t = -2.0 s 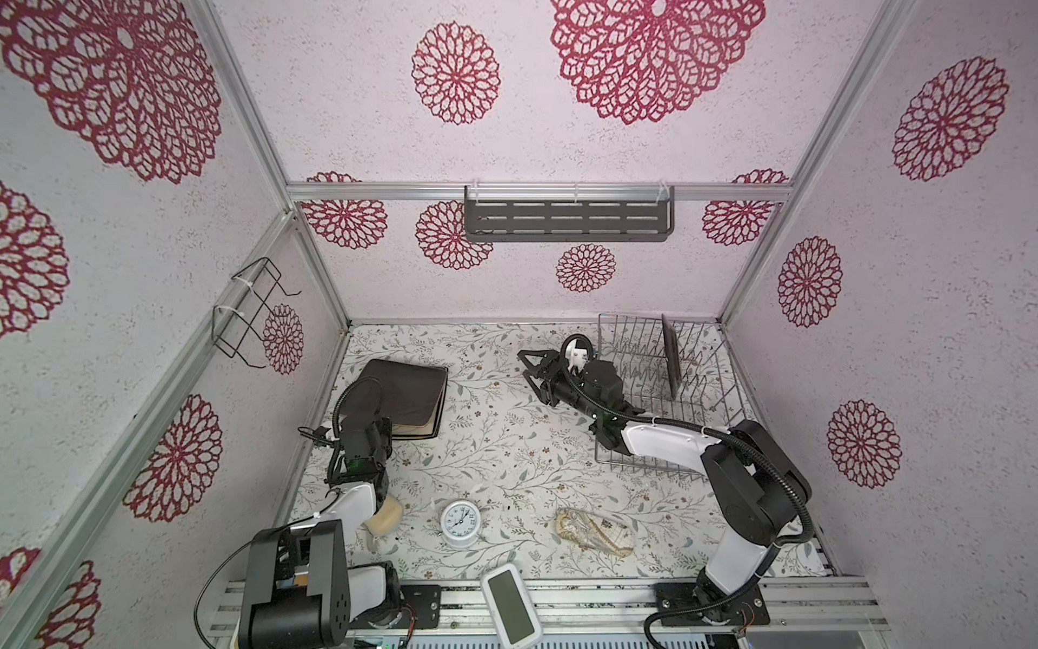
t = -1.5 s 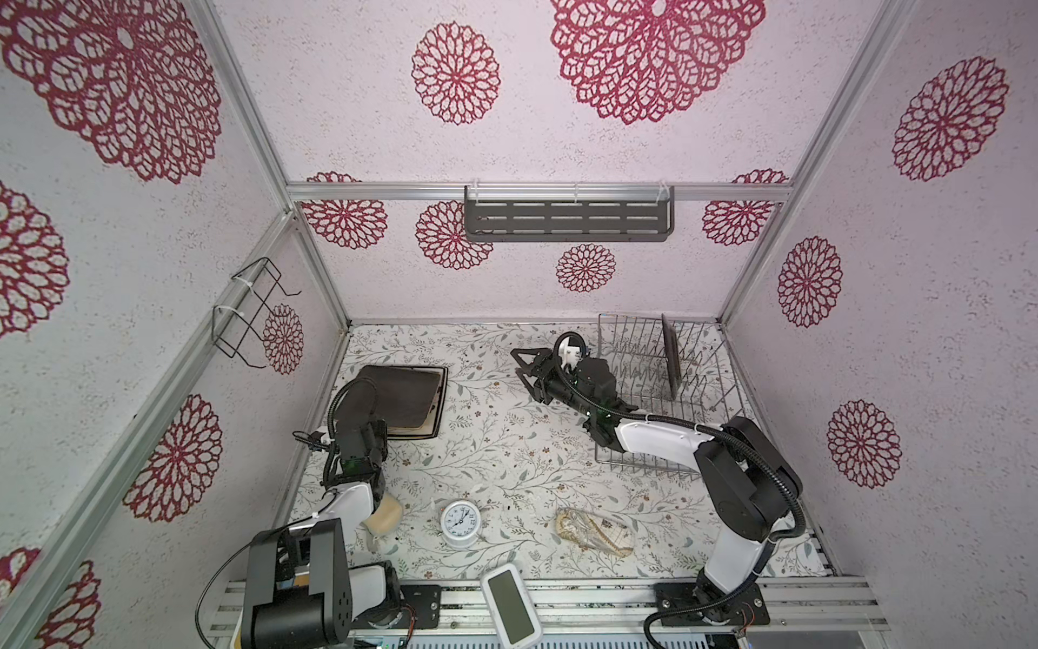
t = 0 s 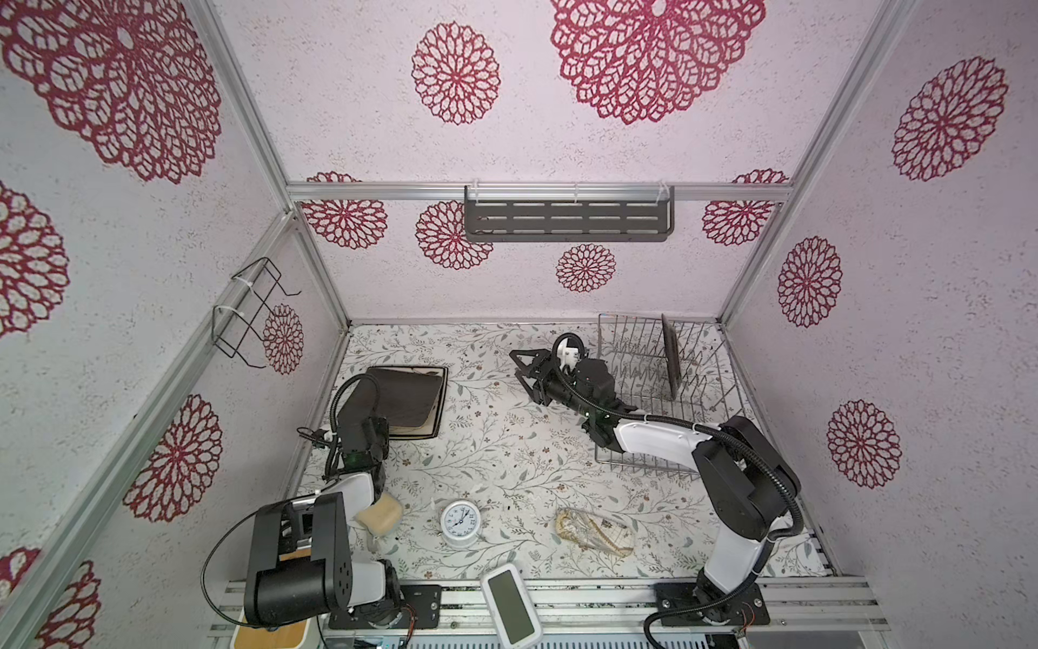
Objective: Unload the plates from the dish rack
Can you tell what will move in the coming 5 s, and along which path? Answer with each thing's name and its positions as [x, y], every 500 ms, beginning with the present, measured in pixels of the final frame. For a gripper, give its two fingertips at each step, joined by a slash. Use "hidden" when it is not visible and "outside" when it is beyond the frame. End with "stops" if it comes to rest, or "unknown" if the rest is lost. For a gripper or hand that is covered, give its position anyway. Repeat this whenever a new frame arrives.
robot's left gripper: [375, 419]/[375, 415] [374, 415]/[373, 400] [373, 422]/[373, 392] [377, 428]/[379, 394] [379, 433]/[383, 395] [378, 436]/[383, 397] [376, 435]/[381, 396] [376, 434]/[386, 395] [391, 412]/[412, 379] [407, 404]/[428, 374] [422, 396]/[443, 367]
robot's right gripper: [510, 354]/[515, 373] [510, 354]/[515, 373] [511, 359]/[517, 378] [511, 359]/[517, 378] [511, 358]/[517, 378] [511, 358]/[517, 377] [512, 362]/[518, 381] [520, 367]/[531, 385] [543, 364]/[574, 373] [590, 357]/[631, 363] [625, 356]/[672, 358]

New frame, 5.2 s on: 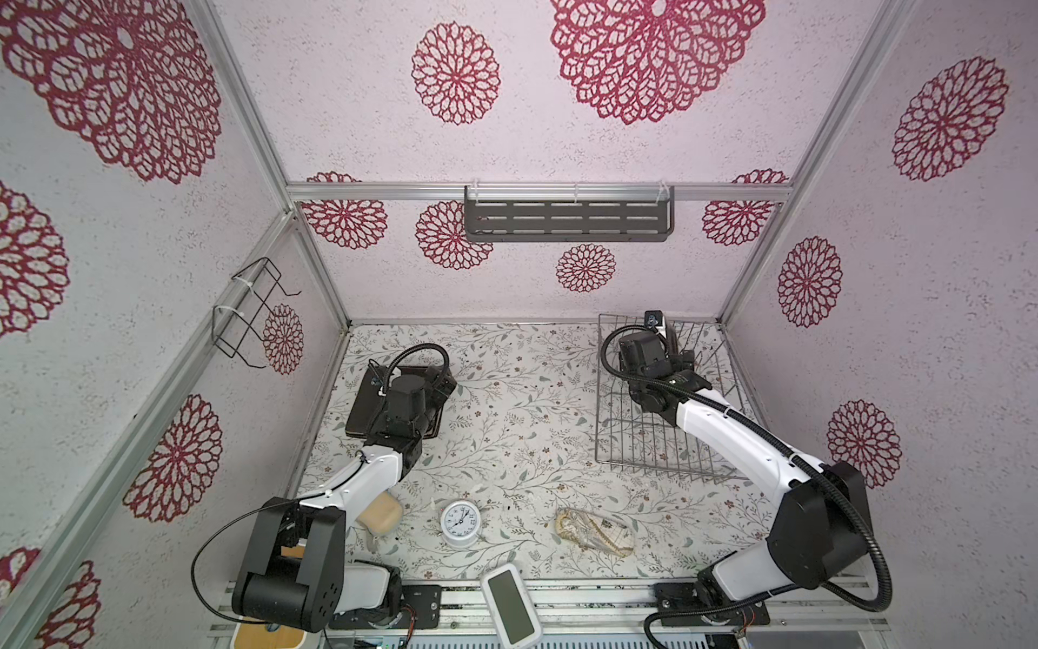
robot's right gripper: [638, 356]/[683, 357] [646, 363]/[685, 361] [656, 361]/[682, 360] [663, 360]/[684, 359] [666, 360]/[681, 359] [671, 357]/[681, 356] stops

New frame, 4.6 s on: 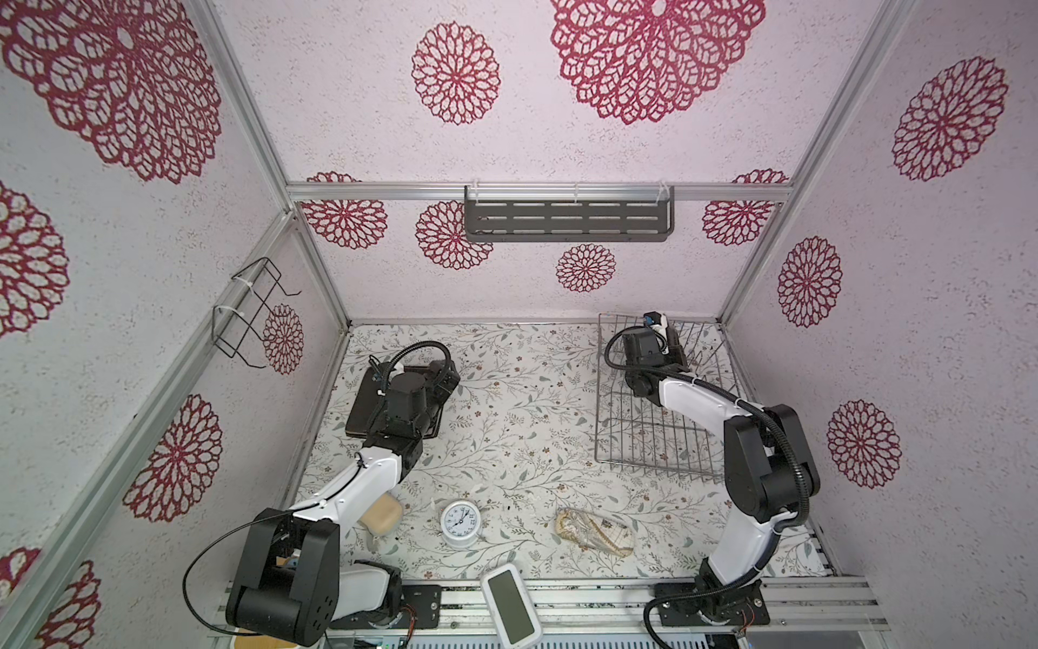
round cream plate with dark striped rim: [673, 355] [671, 353] [670, 350] [670, 346] [668, 339] [669, 323] [653, 321] [624, 332] [598, 342] [576, 350] [567, 345]
robot's left gripper: [432, 390]/[452, 361] [432, 390]/[452, 361] [432, 390]/[451, 361] [432, 389]/[451, 360] [432, 386]/[452, 357] [439, 380]/[458, 352] [449, 381]/[470, 354] [456, 379]/[477, 352] [465, 377]/[486, 351] [485, 368]/[503, 346] [503, 365]/[516, 349]
robot's right gripper: [676, 354]/[679, 353] [674, 349]/[677, 349] [672, 346]/[675, 345] [671, 342]/[674, 341] [670, 334]/[673, 333] [677, 319]/[680, 318] [674, 325]/[678, 324] [646, 334]/[650, 334] [624, 341]/[628, 341] [603, 350]/[606, 352] [594, 348]/[596, 349]

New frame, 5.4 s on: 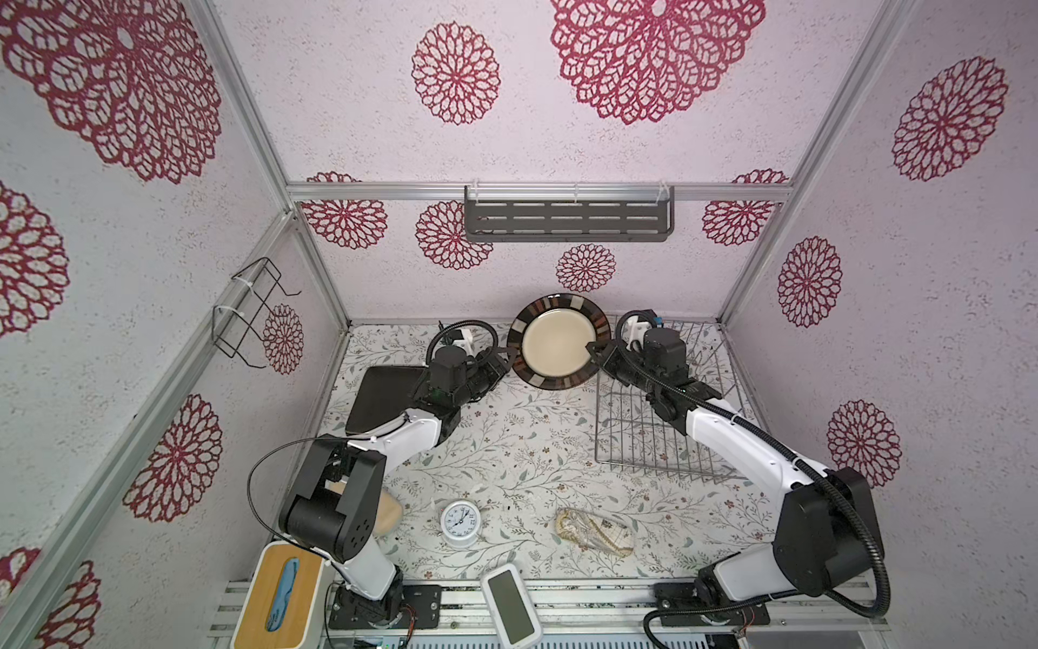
round cream plate with dark striped rim: [560, 341] [555, 342] [553, 347] [540, 364] [524, 379] [515, 384] [511, 384] [509, 389] stops
robot's left gripper: [508, 361]/[517, 351] [512, 353]/[515, 349] [511, 351]/[512, 349] [503, 364]/[504, 363] [487, 383]/[488, 381] [479, 389]/[480, 387] [476, 390]/[477, 388] [474, 394]/[476, 392] [475, 400]/[476, 398] [475, 398]/[480, 390] [474, 402]/[483, 387]
robot's right gripper: [589, 344]/[590, 346] [584, 346]/[586, 348] [579, 339]/[588, 351] [588, 339]/[599, 357] [597, 327]/[606, 344] [597, 327]/[606, 344] [595, 334]/[606, 350] [594, 345]/[607, 362] stops

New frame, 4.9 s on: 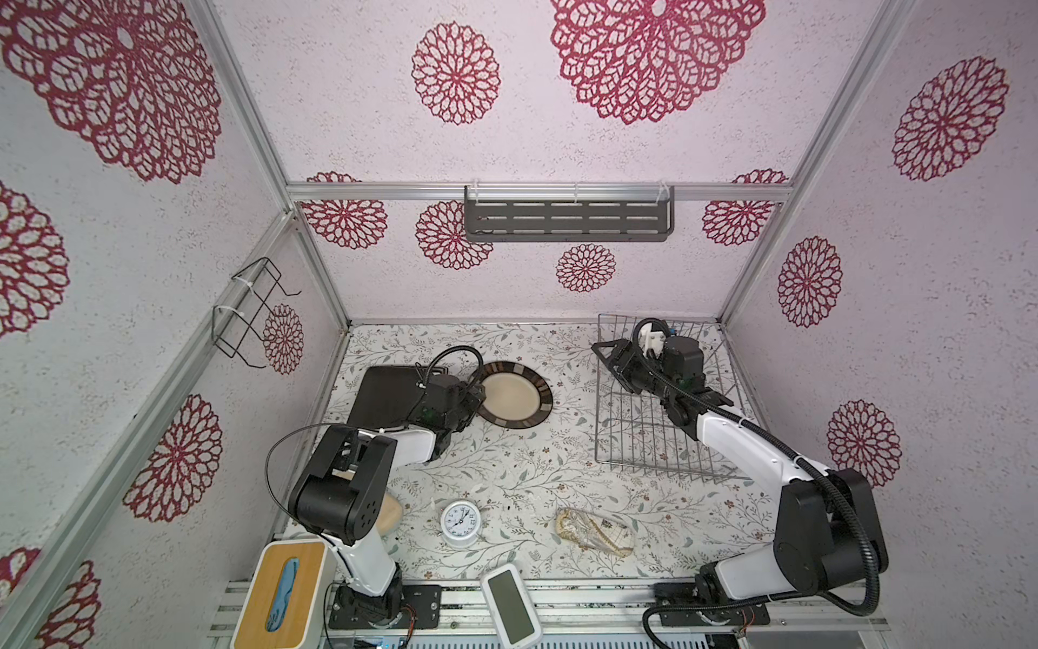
robot's left gripper: [474, 401]/[483, 387] [473, 407]/[484, 390] [470, 415]/[484, 395] [469, 417]/[485, 395] [468, 416]/[488, 391] [457, 403]/[484, 378] [405, 378]/[444, 359] [338, 414]/[381, 395] [346, 423]/[388, 408] [344, 410]/[385, 394] [344, 408]/[384, 392]
robot's right gripper: [594, 346]/[607, 363] [594, 347]/[607, 363] [594, 347]/[607, 363] [594, 347]/[607, 363] [598, 352]/[611, 368] [602, 358]/[621, 374] [614, 384]/[641, 392] [651, 392]/[690, 398] [673, 404]/[715, 412] stops

